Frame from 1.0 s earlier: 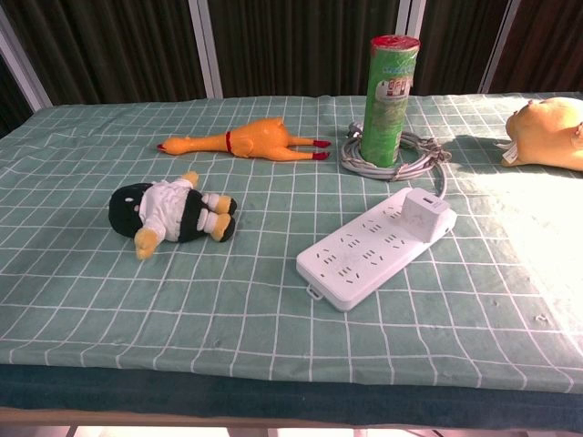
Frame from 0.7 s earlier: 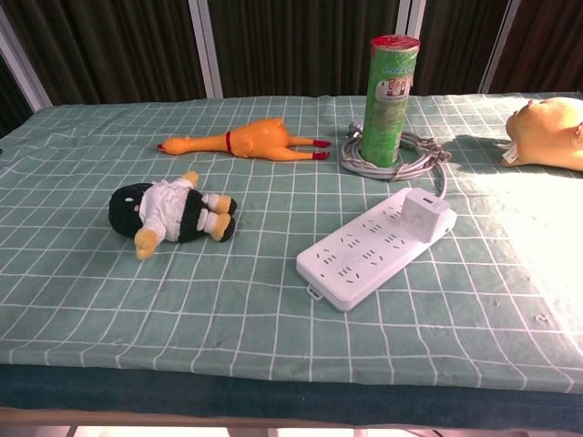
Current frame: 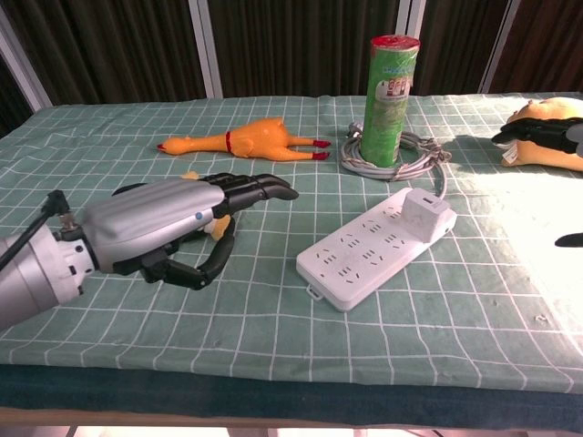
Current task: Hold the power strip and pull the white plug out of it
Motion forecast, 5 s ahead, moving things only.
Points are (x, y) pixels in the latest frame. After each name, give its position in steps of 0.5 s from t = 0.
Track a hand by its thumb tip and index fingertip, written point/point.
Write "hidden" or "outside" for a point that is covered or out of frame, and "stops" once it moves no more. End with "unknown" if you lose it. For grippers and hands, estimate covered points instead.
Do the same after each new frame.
left robot hand: (230, 221)/(297, 195) (300, 261)/(361, 222) (325, 284)/(384, 248) (333, 296)/(391, 262) (334, 303)/(391, 271) (330, 305)/(387, 274) (324, 309)/(383, 278) stops
right robot hand: (557, 243)/(493, 140) (508, 238)/(447, 144) (484, 255)/(422, 168) (465, 262)/(402, 177) (447, 264)/(384, 182) (432, 263)/(365, 186) (438, 253)/(379, 197) (430, 245)/(393, 212) (427, 243)/(392, 212) stops

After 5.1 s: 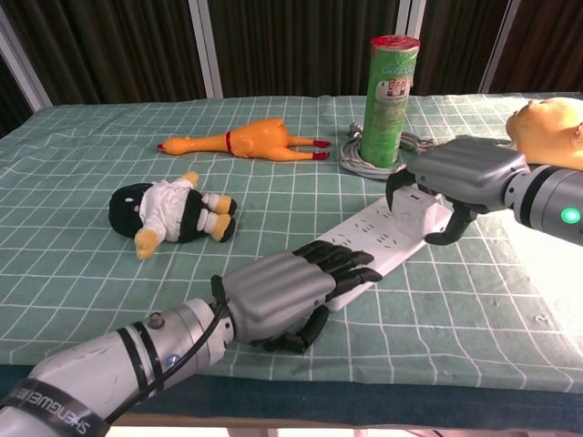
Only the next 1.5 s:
white plug: (415, 212) (423, 208) (508, 208) (549, 273)
left robot hand: (324, 309)/(381, 278) (326, 307)/(383, 277) (297, 278)/(353, 247) (276, 272)/(325, 217)
right robot hand: (426, 239)/(391, 208) (435, 234)/(398, 201) (527, 233)/(479, 201) (562, 235)/(509, 223)

